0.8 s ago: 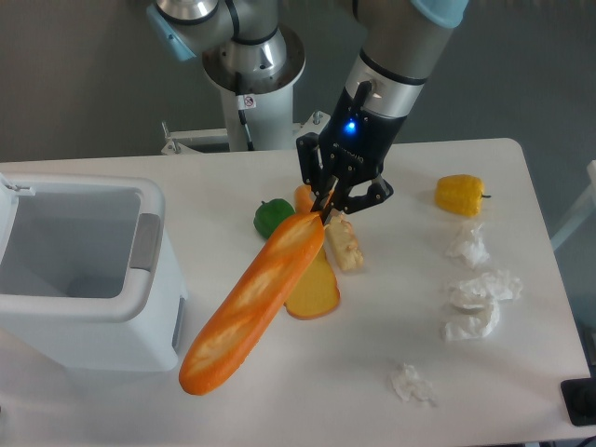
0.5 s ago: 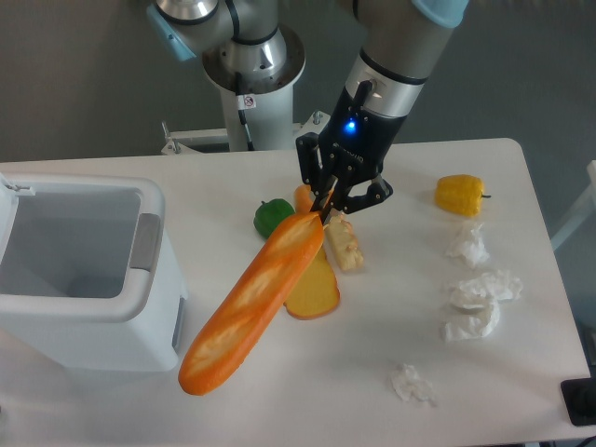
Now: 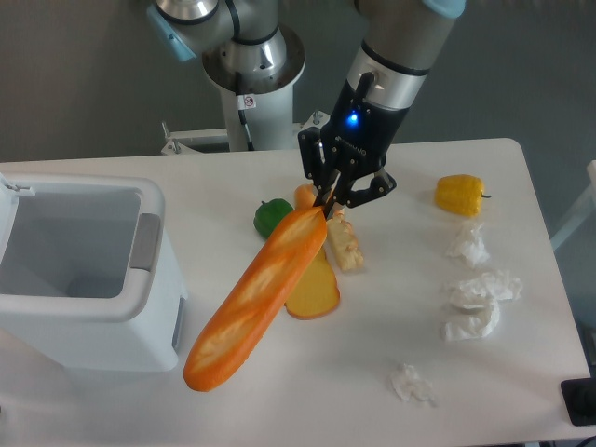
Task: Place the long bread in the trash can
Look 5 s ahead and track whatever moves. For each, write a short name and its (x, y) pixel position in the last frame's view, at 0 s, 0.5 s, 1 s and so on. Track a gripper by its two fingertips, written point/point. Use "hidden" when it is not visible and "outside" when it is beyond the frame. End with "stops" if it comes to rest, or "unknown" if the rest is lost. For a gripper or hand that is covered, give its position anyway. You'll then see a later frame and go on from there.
long orange baguette: (257, 298) (262, 284) (228, 244) (193, 209) (155, 191) (116, 174) (116, 174) (116, 175) (116, 176) (116, 177) (113, 179)
gripper: (321, 216)/(321, 216) (324, 200)/(324, 200) (304, 162)/(304, 162) (260, 130)/(260, 130) (218, 111)/(218, 111) (196, 107)/(196, 107) (201, 108)/(201, 108) (196, 110)/(196, 110) (196, 108)/(196, 108) (195, 110)/(195, 110) (193, 116)/(193, 116)

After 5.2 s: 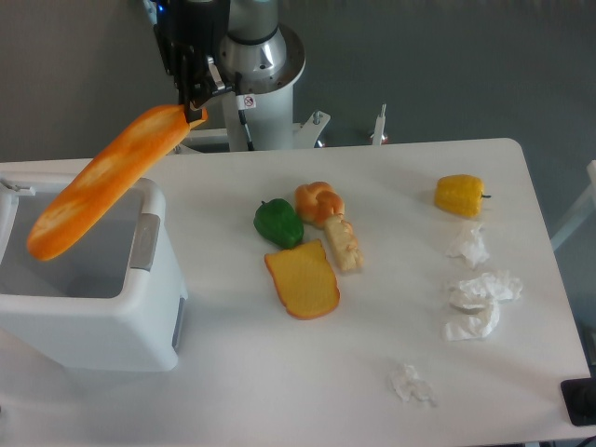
long orange baguette: (111, 181) (102, 190) (102, 193) (101, 197) (100, 200) (89, 214) (88, 218) (91, 222) (105, 229) (77, 281) hidden
gripper: (192, 117)/(192, 117) (182, 127)/(182, 127) (176, 134)/(176, 134) (175, 132)/(175, 132) (175, 135)/(175, 135) (164, 152)/(164, 152) (164, 155)/(164, 155) (165, 159)/(163, 156) (171, 180)/(152, 151) (176, 188)/(147, 144) (179, 192)/(143, 150)

